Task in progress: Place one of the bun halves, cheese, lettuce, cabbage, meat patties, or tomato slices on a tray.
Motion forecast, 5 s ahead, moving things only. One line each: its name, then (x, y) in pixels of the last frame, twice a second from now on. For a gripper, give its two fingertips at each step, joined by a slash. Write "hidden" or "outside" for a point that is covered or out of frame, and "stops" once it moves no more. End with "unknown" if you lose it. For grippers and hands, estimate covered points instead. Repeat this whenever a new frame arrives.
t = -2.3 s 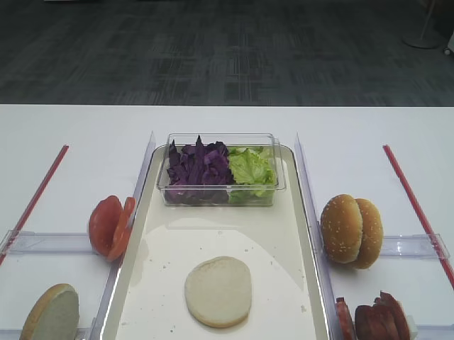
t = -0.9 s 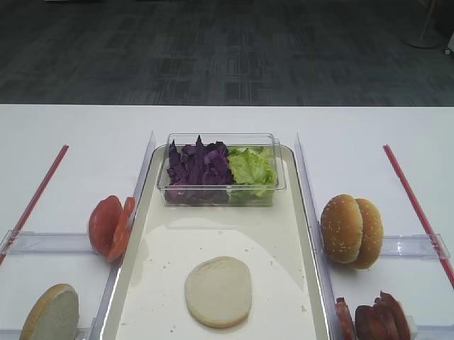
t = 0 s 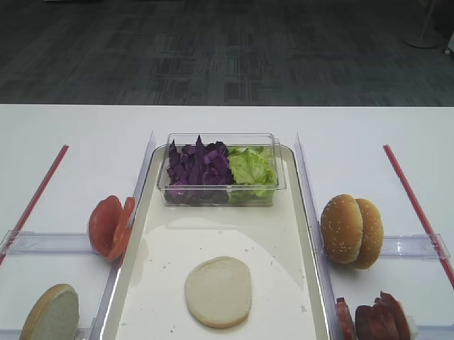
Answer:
black robot gripper: outside outside (442, 117)/(453, 117) (418, 113)/(445, 113) (378, 115)/(417, 114) (318, 132)/(353, 128) (259, 148)/(289, 141) (244, 162)/(271, 155) (241, 169)/(264, 163) (247, 171)/(261, 167) (251, 173)/(258, 169)

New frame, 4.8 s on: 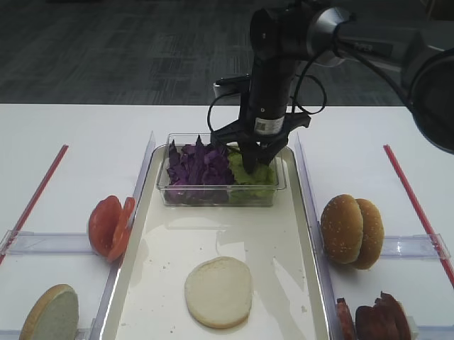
green lettuce leaf: (251, 169) (251, 168) (250, 164) (248, 149) (251, 147) (258, 170) (265, 198) (263, 224) (245, 246) (228, 267) (217, 284)
black robot gripper: (250, 173)/(260, 169) (252, 171)/(257, 168) (252, 163)/(256, 161) (247, 146)/(251, 144) (251, 147)/(256, 145) (259, 171)/(263, 168) (266, 200)/(270, 197) (264, 227)/(269, 223) (246, 248)/(251, 244) (227, 269)/(233, 266) (216, 286)/(221, 283)

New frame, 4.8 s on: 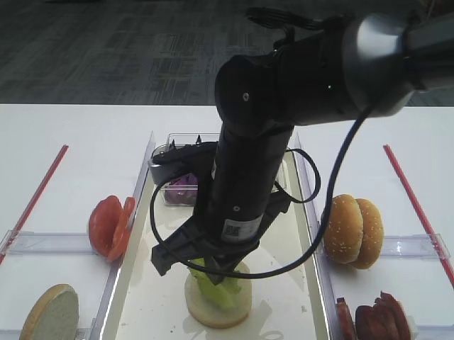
green lettuce leaf: (216, 282) (218, 288) (223, 291) (230, 291) (234, 290) stops
black robot gripper: (215, 284)/(221, 280) (217, 291)/(223, 287) (215, 294)/(227, 286) (211, 293)/(234, 279) (208, 293)/(238, 274) (204, 299)/(245, 273) (204, 304)/(251, 274) (214, 290)/(261, 264) (232, 251)/(280, 234) (251, 209)/(300, 201) (294, 171)/(342, 169)

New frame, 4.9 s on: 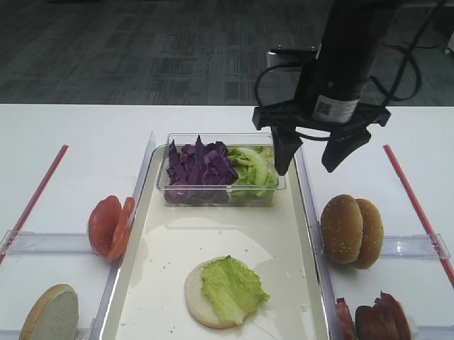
black robot gripper: (282, 175)/(330, 171) (334, 160)/(380, 160) (383, 149)/(426, 151) (419, 148)/(453, 150) (427, 160)/(453, 163) (440, 172)/(453, 176) outside outside outside outside outside

